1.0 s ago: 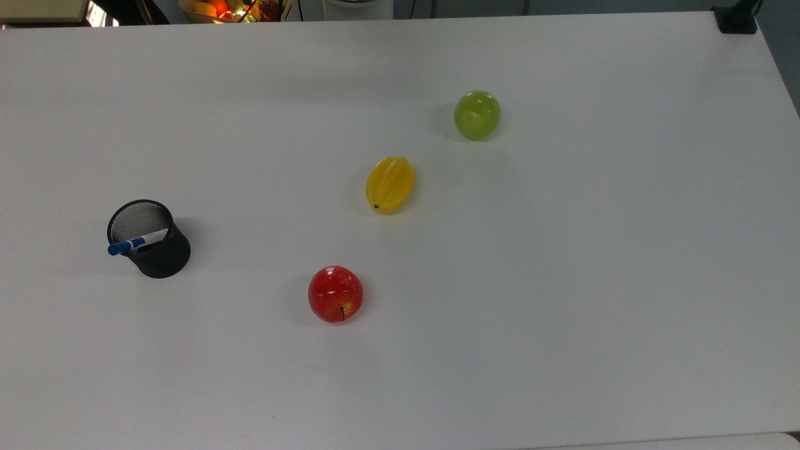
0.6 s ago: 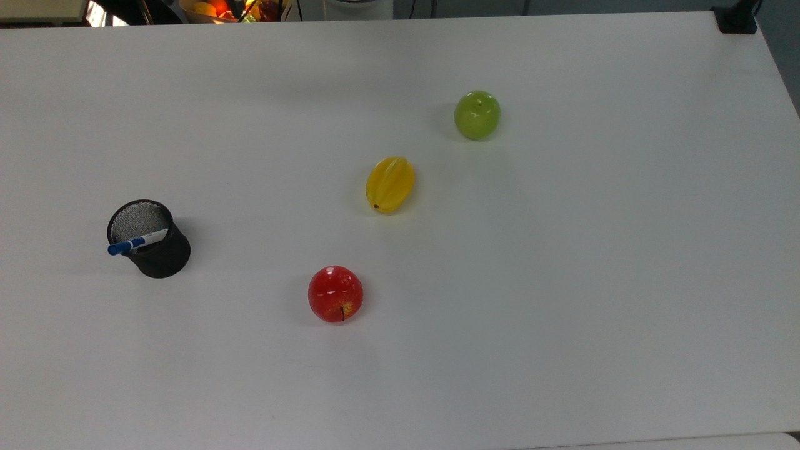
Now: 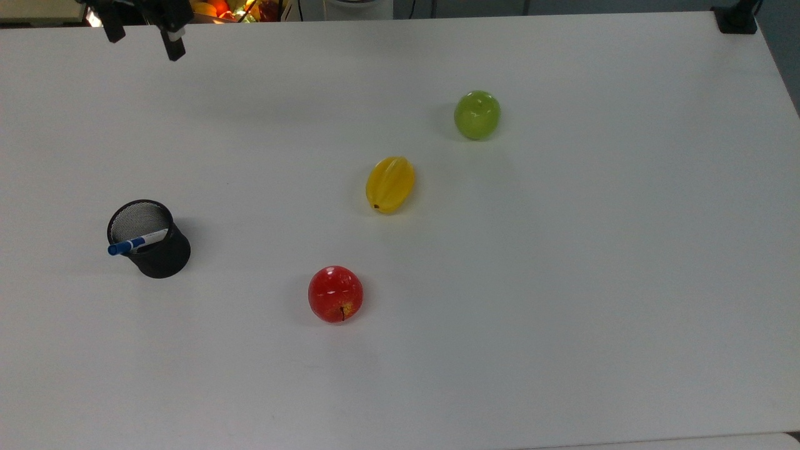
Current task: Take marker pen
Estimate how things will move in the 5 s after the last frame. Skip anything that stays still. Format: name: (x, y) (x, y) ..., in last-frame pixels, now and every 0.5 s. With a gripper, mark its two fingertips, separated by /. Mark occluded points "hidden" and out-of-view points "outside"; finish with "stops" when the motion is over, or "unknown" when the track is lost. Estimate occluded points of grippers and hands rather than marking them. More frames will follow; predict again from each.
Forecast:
blue and white marker pen: (142, 241) (142, 241) (142, 241) (142, 241) (142, 241) (133, 237) (104, 222) (80, 160) (206, 136) (302, 124) (364, 115)
gripper: (114, 44)/(171, 62) (54, 125)/(105, 152) (45, 188)/(95, 217) (55, 222)/(106, 250) (84, 244)/(133, 268) (100, 260)/(110, 265) (57, 241)/(67, 246) (13, 170)/(23, 175) (172, 163)/(183, 165) (306, 166)/(317, 167) (362, 147)/(372, 146)

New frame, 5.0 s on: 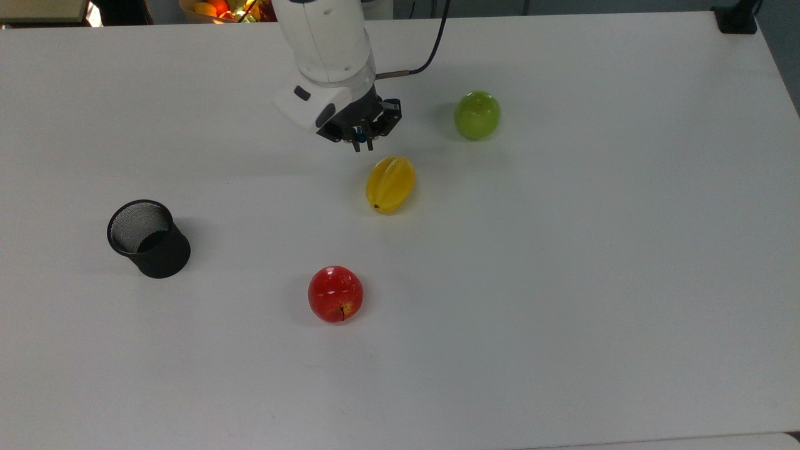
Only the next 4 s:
blue and white marker pen: (364, 115) hidden hidden hidden hidden hidden (429, 146) stops
gripper: (362, 147)/(372, 146) (373, 150)/(383, 148) (373, 145)/(382, 144) (401, 142)/(410, 140) (423, 151)/(433, 149) (425, 174)/(443, 173) (403, 162)/(454, 162) (328, 79)/(391, 82) (273, 16)/(340, 21)

